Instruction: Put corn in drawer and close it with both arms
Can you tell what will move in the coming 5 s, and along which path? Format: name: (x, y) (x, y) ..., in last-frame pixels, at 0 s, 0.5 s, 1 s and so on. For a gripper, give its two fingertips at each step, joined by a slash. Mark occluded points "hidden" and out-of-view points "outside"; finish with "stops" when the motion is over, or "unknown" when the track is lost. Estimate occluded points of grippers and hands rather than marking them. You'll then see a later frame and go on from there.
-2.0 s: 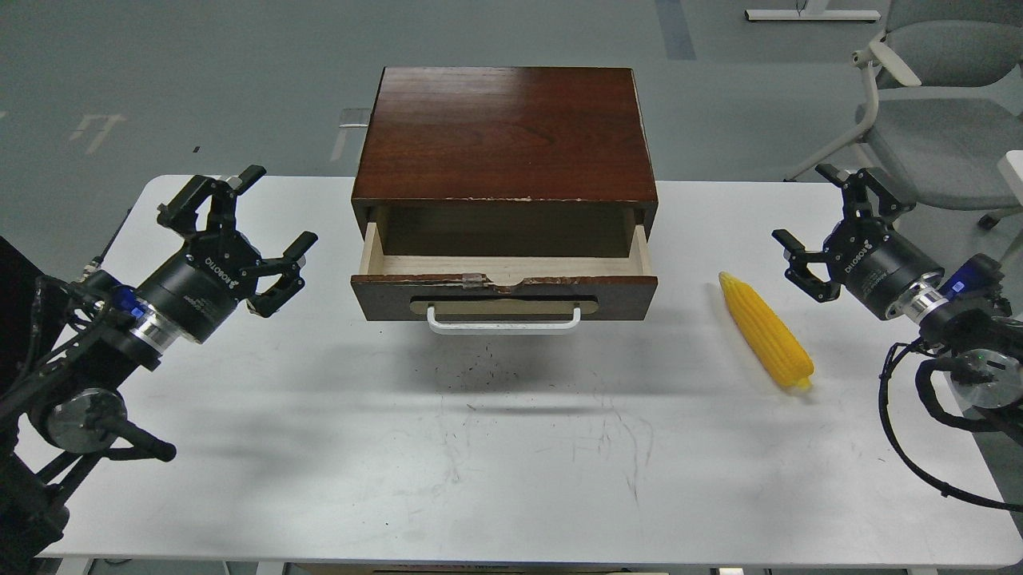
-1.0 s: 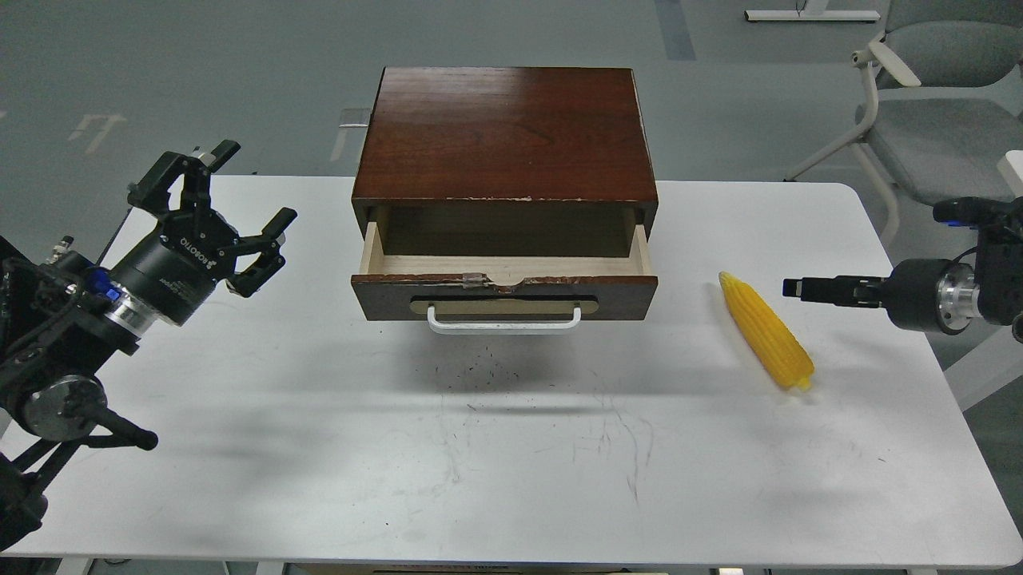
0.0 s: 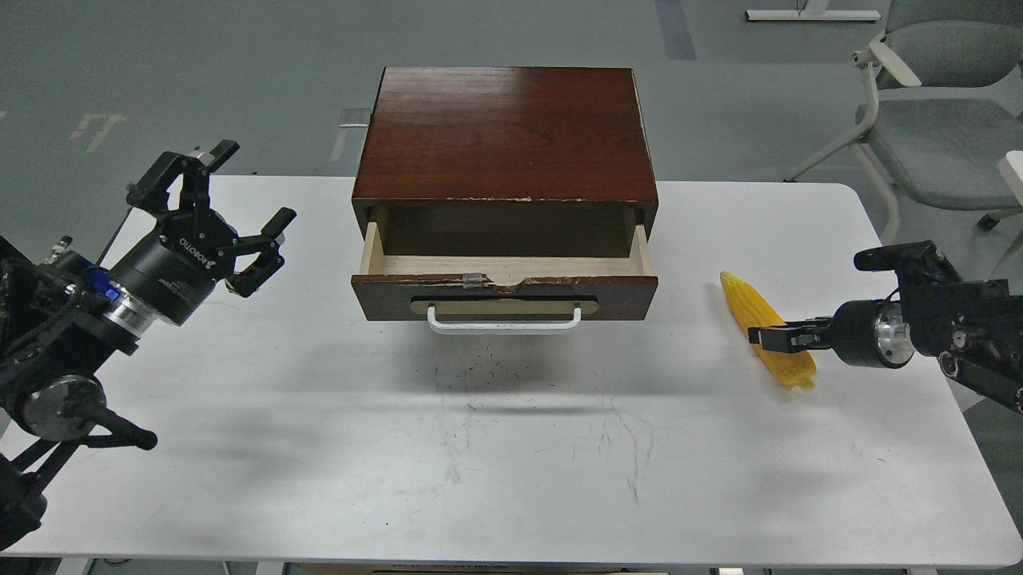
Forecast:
yellow corn cob: (769, 332) (760, 197) (642, 83) (559, 149) (540, 217) (533, 253) (540, 223) (543, 204) stops
robot's left gripper: (222, 138)/(280, 199) (219, 138)/(277, 199) (212, 135)/(270, 197) (205, 128)/(264, 191) (205, 126)/(264, 190) (203, 127)/(263, 190) (203, 127)/(263, 191) (207, 129)/(265, 193) (208, 132)/(267, 195) (180, 97)/(246, 163) (391, 82)/(417, 135)
robot's right gripper: (758, 336)/(769, 334) (757, 238)/(766, 237) (638, 63)/(649, 59) (561, 184)/(567, 171) (549, 246)/(555, 221) (538, 271)/(551, 215) (520, 196)/(554, 139) (670, 28)/(693, 72) (808, 134)/(779, 195) (801, 172)/(763, 231) (798, 176)/(760, 236)

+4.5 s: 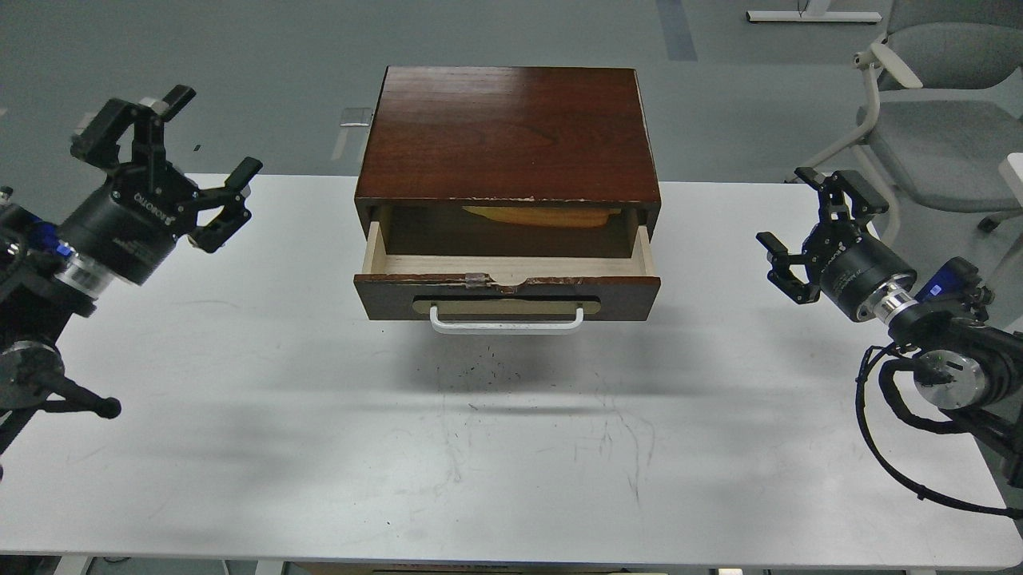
wooden drawer with white handle: (504, 265) (504, 265) (504, 265) (504, 265) (504, 265) (504, 265) (502, 258) (502, 249) (502, 240) (502, 231) (503, 226)
robot's left gripper: (179, 93)/(245, 159) (398, 88)/(422, 139) (582, 344)/(564, 333) (542, 365)/(542, 365) (514, 336)/(514, 336) (504, 337)/(504, 337) (496, 325)/(496, 325) (478, 309)/(478, 309) (464, 294)/(464, 294) (450, 279)/(450, 279) (441, 268)/(441, 268)
robot's right gripper: (801, 172)/(763, 231) (798, 177)/(761, 236) (801, 180)/(764, 239) (802, 186)/(766, 245) (803, 187)/(767, 246) (802, 189)/(766, 247) (801, 190)/(766, 249) (802, 190)/(767, 249) (803, 193)/(768, 251) (804, 196)/(769, 254) (809, 199)/(774, 257)

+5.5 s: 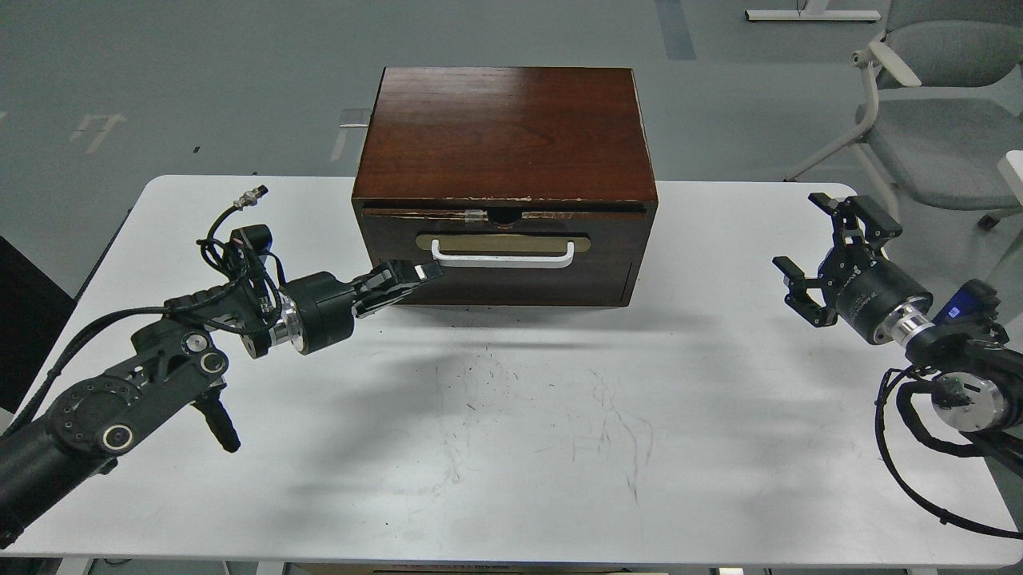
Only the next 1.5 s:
robot's left gripper: (440, 260)/(440, 260) (441, 254)/(441, 254) (430, 235)/(424, 270) (269, 130)/(312, 193)

